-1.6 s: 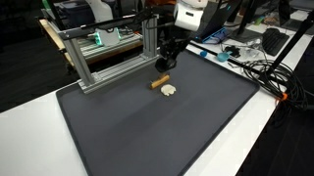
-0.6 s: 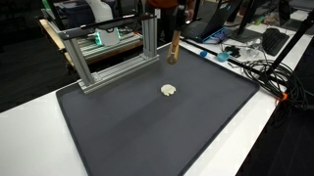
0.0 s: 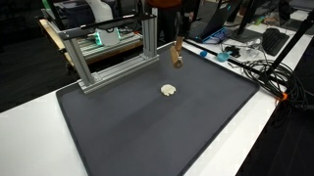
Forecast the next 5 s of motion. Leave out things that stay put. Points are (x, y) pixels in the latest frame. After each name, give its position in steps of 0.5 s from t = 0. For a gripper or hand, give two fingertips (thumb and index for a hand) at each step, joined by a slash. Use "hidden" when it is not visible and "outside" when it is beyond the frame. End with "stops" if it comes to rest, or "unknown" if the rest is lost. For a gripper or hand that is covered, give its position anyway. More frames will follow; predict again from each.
wooden dough roller: (177, 52) (171, 58) (167, 62) (169, 66) (170, 71) (170, 78) (170, 81) (168, 84) (162, 88) (155, 91) (163, 81)
gripper: (183, 23)/(182, 19) (175, 34)/(170, 28) (174, 39)/(168, 33) (175, 45)/(169, 39) (172, 49)/(167, 45) (174, 59)/(169, 54) (175, 62)/(169, 57) (171, 65)/(165, 60) (167, 67)/(162, 62) (160, 72)/(155, 67) (168, 55)/(162, 51)

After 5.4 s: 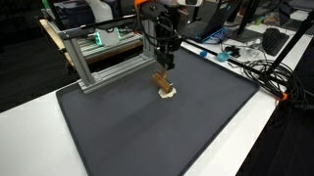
wooden dough roller: (163, 79) (167, 80) (171, 80) (176, 73) (180, 68) (176, 78) (175, 83) (170, 85) (168, 87) (161, 91) (156, 90)
gripper: (168, 58)/(162, 54) (171, 62)/(164, 57) (176, 60)/(170, 55) (177, 60)/(170, 55) (182, 44)/(175, 40) (179, 58)/(172, 53) (176, 66)/(170, 61) (172, 67)/(166, 62) (171, 67)/(165, 62) (167, 69)/(161, 64) (161, 73)/(155, 68)

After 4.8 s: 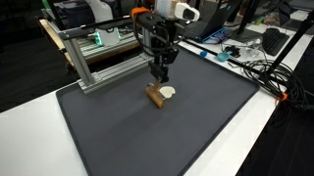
wooden dough roller: (156, 93) (156, 86) (162, 67) (165, 59) (166, 56) (169, 61) (168, 73) (166, 82) (166, 85) (168, 88) (172, 90)
human hand: outside (185, 19)/(187, 22) (188, 16)/(190, 20) (194, 14)/(196, 18) (200, 15)/(201, 19) outside (197, 12)/(198, 16) outside outside outside outside
gripper: (163, 71)/(157, 66) (162, 65)/(157, 59) (166, 26)/(165, 22) (163, 30)/(165, 25) (165, 27)/(171, 24) (169, 30)/(176, 28) (168, 50)/(175, 48) (164, 66)/(172, 62) (166, 68)/(174, 64) (170, 70)/(177, 66) (172, 71)/(180, 67)

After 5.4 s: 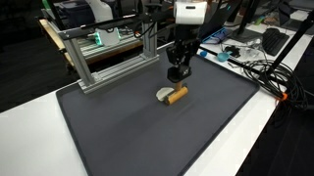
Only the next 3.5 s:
wooden dough roller: (177, 92) (181, 67) (165, 34) (155, 20) (146, 30) (141, 30) (138, 30) (136, 35)
gripper: (177, 72)/(185, 68) (179, 35)/(190, 32) outside outside outside outside outside (129, 8)/(137, 7)

